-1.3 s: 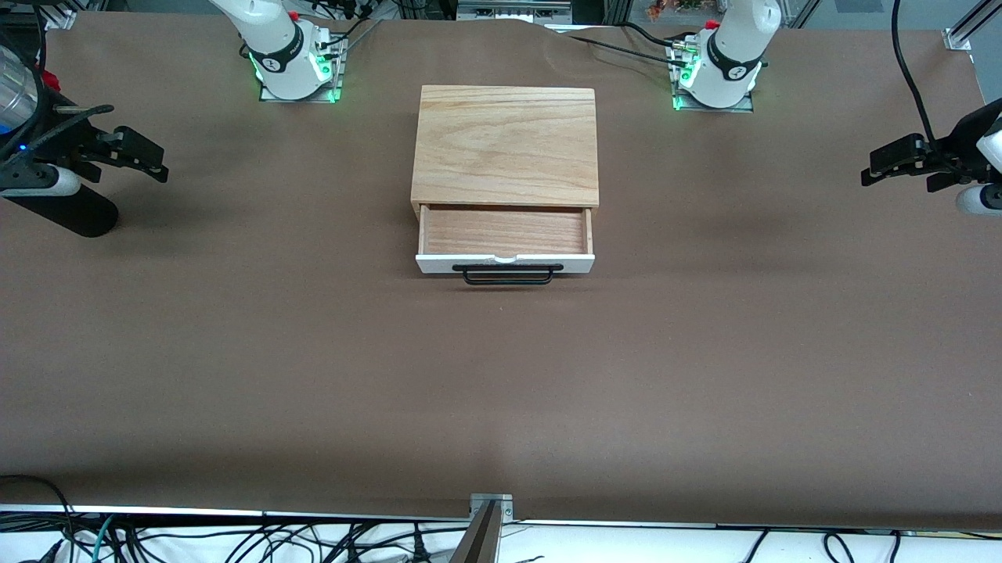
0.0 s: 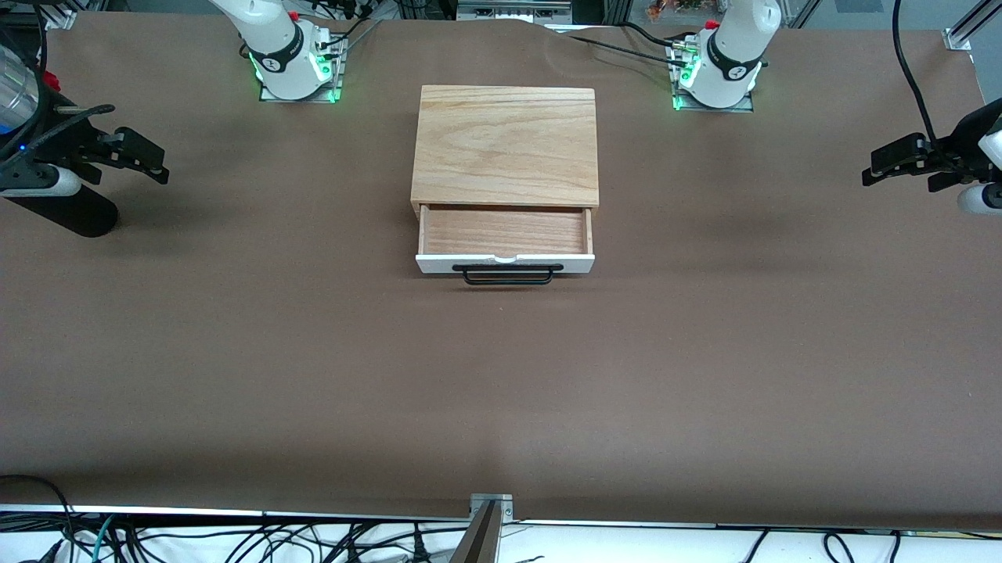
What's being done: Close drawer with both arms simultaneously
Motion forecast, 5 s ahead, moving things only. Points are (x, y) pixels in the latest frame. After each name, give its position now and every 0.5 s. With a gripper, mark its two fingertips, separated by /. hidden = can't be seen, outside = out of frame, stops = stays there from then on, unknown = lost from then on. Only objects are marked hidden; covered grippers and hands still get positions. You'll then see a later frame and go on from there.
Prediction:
robot's left gripper: (864, 180)/(925, 185) (864, 180)/(926, 185) (864, 180)/(926, 185) (864, 180)/(926, 185) (827, 193)/(882, 201) (705, 272)/(749, 282) (611, 307)/(651, 317) (565, 297)/(604, 308) (542, 279)/(579, 291) (541, 268)/(578, 280) (540, 264)/(576, 277)
robot's right gripper: (102, 176)/(163, 177) (102, 177)/(163, 178) (104, 179)/(164, 179) (104, 180)/(165, 180) (141, 193)/(194, 191) (285, 262)/(328, 256) (367, 297)/(401, 297) (416, 283)/(451, 281) (421, 276)/(455, 275) (421, 273)/(455, 272) (420, 268)/(454, 267)

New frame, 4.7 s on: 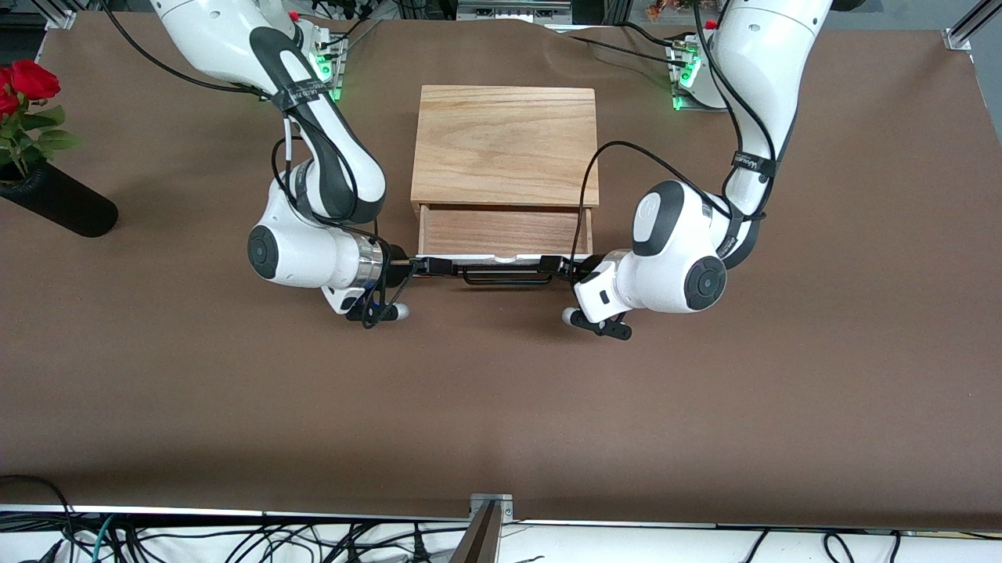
white-fronted wooden drawer: (504, 225) (504, 215) (504, 199) (504, 184) stops
robot's left gripper: (541, 266)/(578, 279) (538, 259)/(574, 272) (539, 240)/(575, 254) (537, 222)/(573, 237) (537, 211)/(573, 226) (535, 210)/(571, 225) (538, 224)/(575, 241) (618, 271)/(658, 286) (726, 300)/(776, 311) (856, 266)/(920, 271) (870, 213)/(930, 211)
robot's right gripper: (421, 272)/(455, 271) (419, 261)/(453, 260) (424, 246)/(459, 244) (427, 231)/(462, 228) (430, 227)/(464, 224) (359, 263)/(395, 260) (261, 258)/(302, 252) (144, 186)/(201, 178) (75, 179)/(140, 176) (82, 183)/(147, 181) (83, 184)/(148, 181)

